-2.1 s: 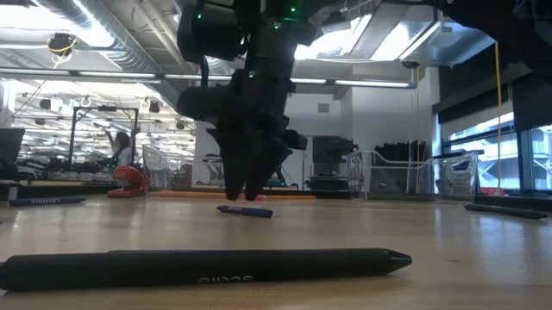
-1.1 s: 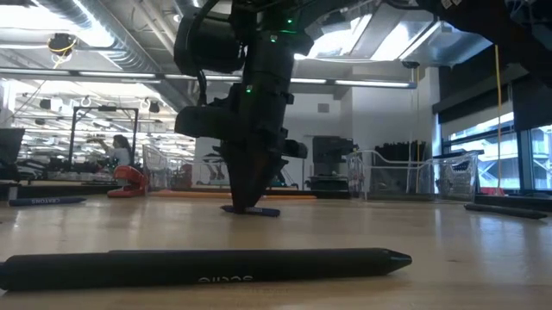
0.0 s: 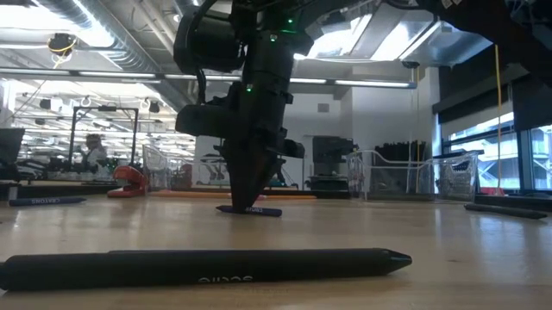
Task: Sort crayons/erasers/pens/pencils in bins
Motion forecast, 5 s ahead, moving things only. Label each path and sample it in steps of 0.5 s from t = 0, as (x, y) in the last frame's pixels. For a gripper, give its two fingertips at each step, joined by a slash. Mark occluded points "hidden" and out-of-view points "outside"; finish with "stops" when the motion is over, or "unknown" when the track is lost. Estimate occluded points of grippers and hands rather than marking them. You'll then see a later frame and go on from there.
dark blue crayon: (249, 211) (254, 204) (270, 173) (304, 107) (328, 69) hidden hidden hidden hidden hidden hidden
robot's right gripper: (239, 216)/(242, 216) (240, 196)/(243, 196) (259, 178)/(261, 178) (293, 103)/(294, 104) (338, 59)/(338, 61) outside outside outside outside outside outside

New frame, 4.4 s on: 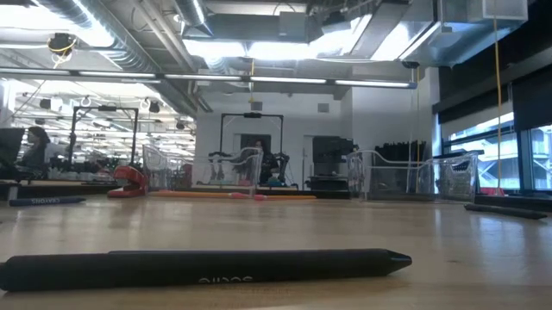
robot's left gripper: outside outside outside outside outside (67, 6)/outside (51, 38)/(57, 32) (28, 104)/(38, 100) (40, 167)/(51, 165) (61, 178)/(71, 177) (58, 192)/(67, 194)

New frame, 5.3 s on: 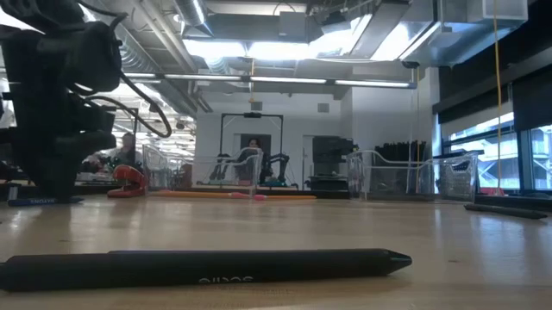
dark blue crayon: (45, 201) (47, 201) (48, 201) (81, 196) (144, 166) (196, 110) (209, 76) (205, 68) (200, 71) stops
robot's left gripper: (54, 199)/(63, 202) (59, 202)/(64, 204) (62, 203)/(62, 203) (90, 200)/(90, 200) (161, 168)/(161, 168) (217, 97)/(217, 97) (224, 72)/(224, 72) (217, 58)/(217, 58) (217, 59)/(217, 59) stops
robot's right gripper: outside outside outside outside outside outside outside (254, 42)/(249, 51) (235, 46)/(231, 54) (230, 50)/(227, 56) (230, 54)/(227, 59)

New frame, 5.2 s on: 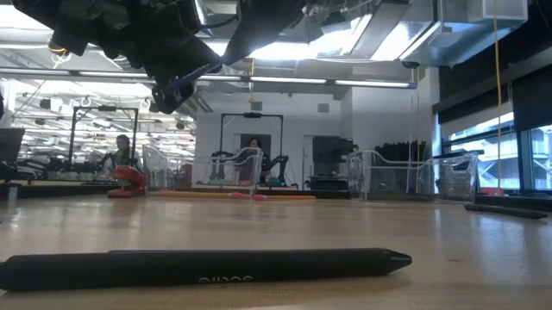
dark blue crayon: (197, 73) (197, 73) (197, 73) (198, 72) (199, 71) (232, 43) (260, 14) hidden hidden hidden hidden
robot's left gripper: (215, 63)/(215, 63) (215, 63)/(215, 63) (215, 63)/(215, 63) (215, 66)/(214, 62) (208, 91)/(204, 73) (202, 91)/(196, 76) (180, 27)/(170, 11) outside outside outside outside
robot's right gripper: (229, 54)/(226, 59) (228, 55)/(227, 57) (228, 55)/(227, 57) (228, 55)/(227, 57) (229, 52)/(228, 53) (250, 21)/(250, 23) outside outside outside outside outside

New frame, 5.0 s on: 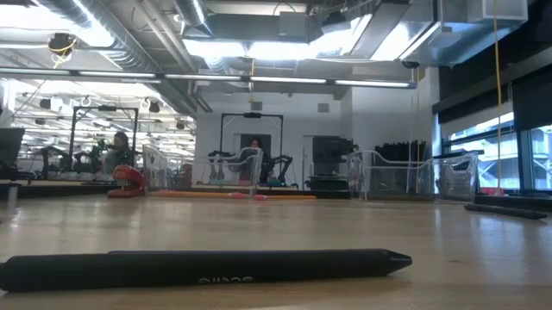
robot's left gripper: outside outside outside outside outside (141, 2)/outside outside outside outside outside outside

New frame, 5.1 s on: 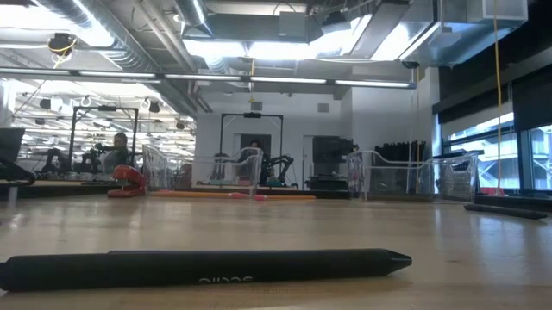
orange pencil with pink eraser: hidden hidden hidden (26, 171) (93, 59) (167, 46) (183, 79) (199, 112) (201, 146) (199, 163) (199, 164)
robot's left gripper: outside outside outside outside outside (134, 61)/(134, 61) (181, 93)/(181, 93) (169, 120)/(169, 120) (170, 151)/(170, 151) (165, 166)/(165, 166) (167, 166)/(166, 167)

